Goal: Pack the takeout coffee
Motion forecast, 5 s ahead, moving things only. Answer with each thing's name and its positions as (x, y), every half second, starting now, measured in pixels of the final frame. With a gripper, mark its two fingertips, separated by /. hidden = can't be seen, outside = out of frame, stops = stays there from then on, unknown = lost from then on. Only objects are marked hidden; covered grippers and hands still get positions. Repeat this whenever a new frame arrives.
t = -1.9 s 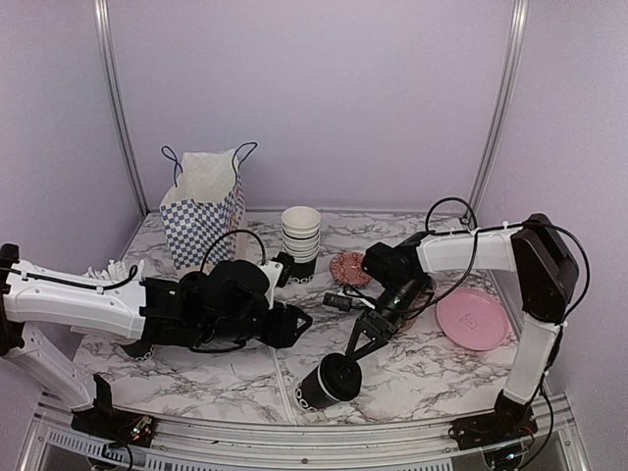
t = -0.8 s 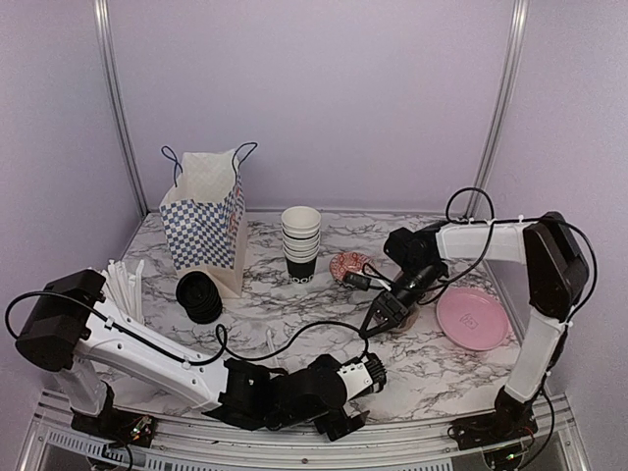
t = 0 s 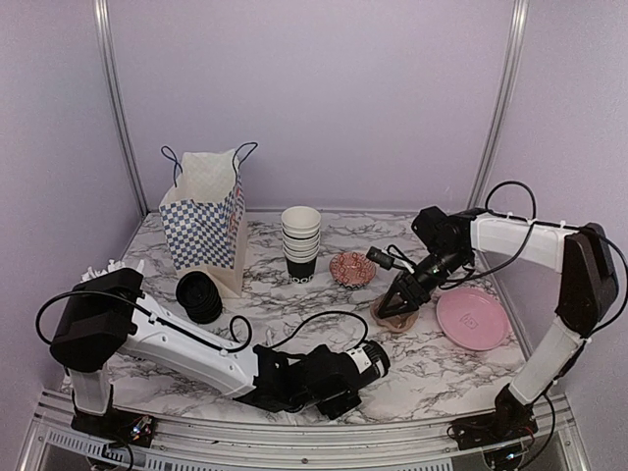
black lidded coffee cup: (354, 371) (353, 364) (357, 354) (358, 344) (361, 333) (362, 328) (361, 332) (361, 349) (356, 366) (347, 367) (346, 364)
robot's left gripper: (333, 359)/(354, 393) (325, 361)/(344, 388) (333, 356)/(351, 383) (329, 335)/(352, 360) (332, 328)/(356, 354) (330, 328)/(355, 355) (308, 337)/(338, 373) (282, 333)/(320, 361) (265, 320)/(307, 333) (279, 331)/(314, 341) (298, 346)/(321, 348)
robot's right gripper: (380, 315)/(382, 310) (384, 318)/(385, 311) (386, 315)/(387, 308) (394, 302)/(391, 300) (390, 306)/(385, 305) (385, 312)/(381, 310) (384, 317)/(382, 308) (377, 346)/(370, 318) (371, 370)/(360, 338) (370, 374)/(352, 328) (385, 313)/(383, 284)

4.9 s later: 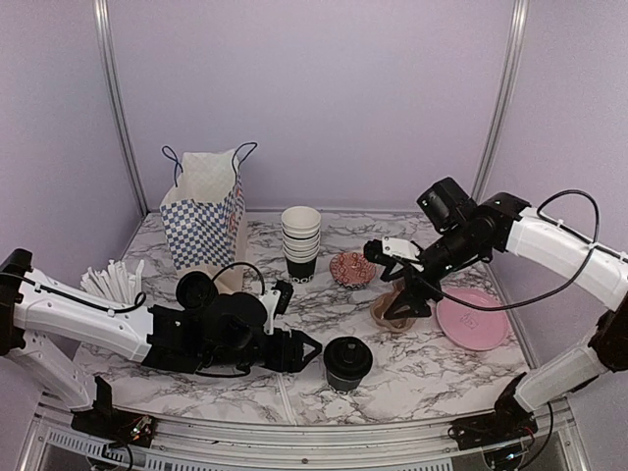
black lidded coffee cup: (346, 364) (346, 364) (351, 361) (351, 361) (351, 361) (349, 358) (348, 349) (347, 325) stops
robot's left gripper: (296, 344)/(320, 347) (311, 358)/(328, 358) (315, 368)/(333, 368) (322, 369)/(341, 370) (328, 376)/(342, 373) (324, 379)/(339, 371) (330, 368)/(345, 360) (302, 344)/(324, 340) (293, 327)/(317, 326) (285, 306)/(312, 309) (273, 298)/(301, 300)
robot's right gripper: (385, 319)/(382, 282) (376, 335)/(374, 324) (374, 345)/(373, 338) (371, 345)/(370, 341) (369, 345)/(369, 343) (365, 341)/(366, 340) (363, 331)/(364, 329) (370, 321)/(372, 316) (373, 322)/(376, 314) (366, 315)/(366, 286) (352, 332)/(352, 302)

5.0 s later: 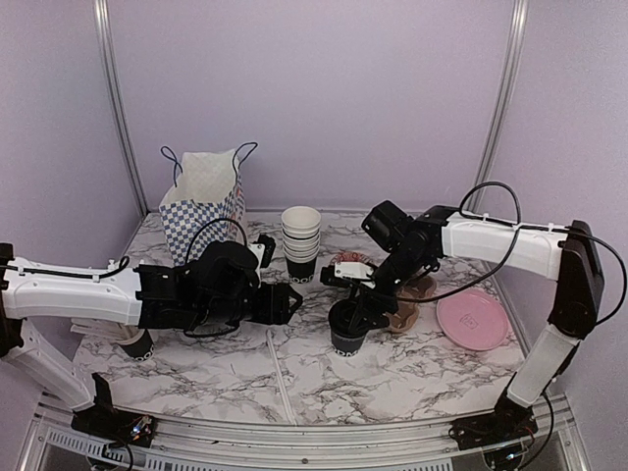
black lidded coffee cup: (348, 327) (359, 308) (407, 278) (449, 254) stops
blue checkered paper bag: (206, 225) (206, 225) (206, 225) (206, 225) (206, 225) (206, 225) (206, 225) (207, 225) (206, 187) (237, 167) (280, 237)
robot's left gripper: (273, 298)/(301, 300) (272, 295)/(300, 298) (273, 289)/(300, 295) (265, 244)/(295, 254) (215, 179)/(253, 184) (143, 140)/(175, 134) (161, 182)/(181, 177) (182, 180)/(188, 179) (183, 148)/(183, 147) (188, 83)/(188, 83) (249, 173)/(249, 173)
robot's right gripper: (352, 331)/(352, 303) (363, 292)/(369, 269) (445, 229)/(463, 223) (444, 243)/(463, 238) (440, 254)/(463, 249) (445, 245)/(469, 240) (443, 254)/(468, 245) (439, 254)/(463, 242) (437, 254)/(459, 239) (434, 260)/(451, 242) (409, 300)/(415, 287)

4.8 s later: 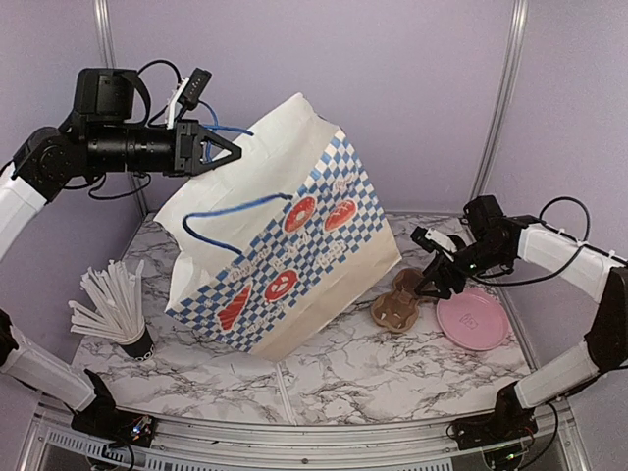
blue checkered paper bag: (282, 235) (277, 242) (273, 249) (271, 257) (269, 261) (264, 255) (261, 251) (260, 254) (259, 256) (262, 257) (265, 258)
brown cardboard cup carrier: (403, 299) (408, 302) (412, 304) (413, 302) (409, 303) (401, 312) (392, 316) (388, 315) (389, 317) (394, 321) (397, 326)
robot's left gripper: (238, 152)/(238, 152) (239, 183)/(239, 183) (243, 186)/(243, 186) (245, 192)/(245, 192) (243, 193)/(243, 193) (230, 184)/(230, 184) (229, 179)/(229, 179) (230, 179)/(230, 179) (231, 183)/(231, 183) (235, 187)/(235, 187) (235, 188)/(235, 188)
robot's right gripper: (416, 291)/(424, 276) (392, 324)/(396, 314) (401, 341)/(403, 332) (407, 331)/(410, 316) (405, 318)/(408, 306) (388, 332)/(389, 321) (358, 328)/(359, 317) (394, 300)/(396, 294) (411, 324)/(413, 318) (412, 336)/(413, 324) (401, 327)/(403, 312)

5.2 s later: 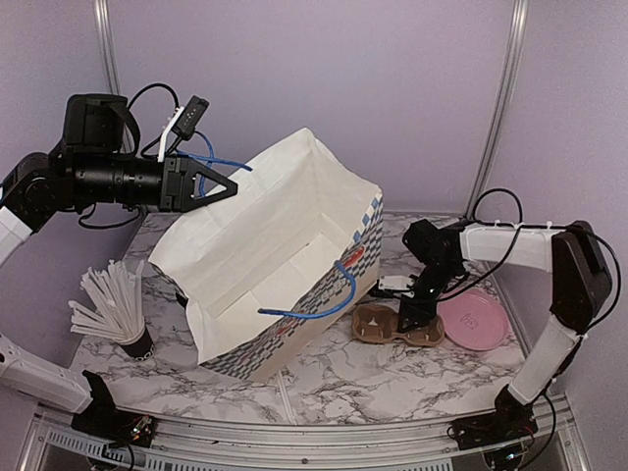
blue checkered paper bag: (269, 256) (268, 257) (267, 259) (282, 275) (318, 298) (350, 303) (363, 313) (373, 304) (387, 356) (392, 412) (389, 405)
brown cardboard cup carrier: (397, 325) (397, 325) (397, 324) (406, 267) (414, 175) (412, 179) (378, 293) (369, 314) (378, 354) (389, 394) (386, 391)
robot's left gripper: (235, 189)/(235, 189) (235, 191)/(236, 191) (236, 191)/(237, 192) (252, 204)/(252, 204) (304, 232)/(304, 232) (347, 235)/(347, 235) (356, 250)/(357, 250) (361, 241)/(361, 241) (386, 314)/(386, 315) (407, 399)/(407, 399) (399, 374)/(399, 374)
robot's right gripper: (400, 331)/(402, 315) (399, 332)/(400, 317) (399, 330)/(400, 319) (413, 264)/(415, 254) (424, 165)/(427, 154) (426, 176)/(420, 161) (410, 223)/(404, 208) (426, 221)/(423, 202) (439, 190)/(448, 172) (437, 209)/(448, 193) (434, 240)/(453, 216)

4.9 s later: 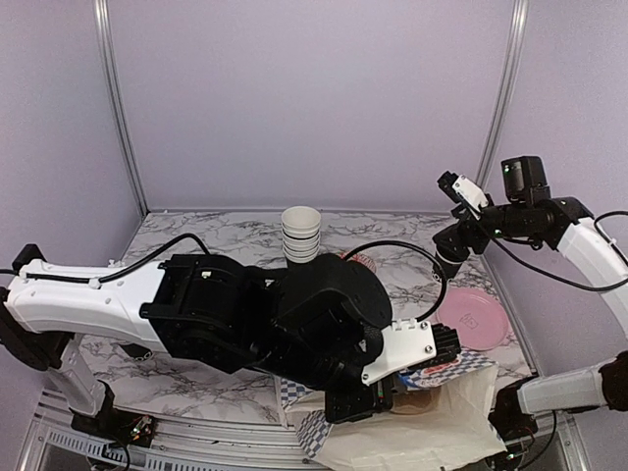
black lidded coffee cup: (449, 258) (449, 258) (449, 258) (449, 258) (448, 258) (447, 258) (447, 259) (447, 259) (440, 259) (423, 234) (411, 175)
blue checkered paper bag: (392, 412) (363, 349) (360, 344) (360, 343) (360, 343) (360, 342) (360, 342) (360, 342) (356, 337) (347, 321) (345, 313)
brown cardboard cup carrier: (389, 394) (367, 370) (364, 373) (364, 373) (364, 374) (364, 374) (364, 374) (364, 374) (364, 374) hidden hidden
white wrapped straw: (277, 379) (277, 379) (277, 379) (277, 379) (277, 379) (277, 379) (277, 379) (277, 379) (275, 377) (268, 371) (264, 364)
robot's left gripper: (402, 384)/(402, 385) (360, 289)/(360, 289) (353, 287)/(358, 299) (349, 285)/(355, 299) (346, 283)/(353, 300) (343, 284)/(351, 301) (342, 283)/(350, 300) (336, 282)/(345, 300) (325, 270)/(331, 281) (324, 251)/(324, 252) (329, 253)/(329, 253)
robot's right gripper: (435, 239)/(453, 215) (441, 249)/(462, 231) (450, 247)/(471, 234) (446, 244)/(464, 233) (444, 246)/(462, 236) (442, 246)/(461, 237) (442, 248)/(462, 238) (444, 253)/(461, 244) (435, 261)/(450, 252) (419, 239)/(433, 227) (433, 170)/(441, 149)

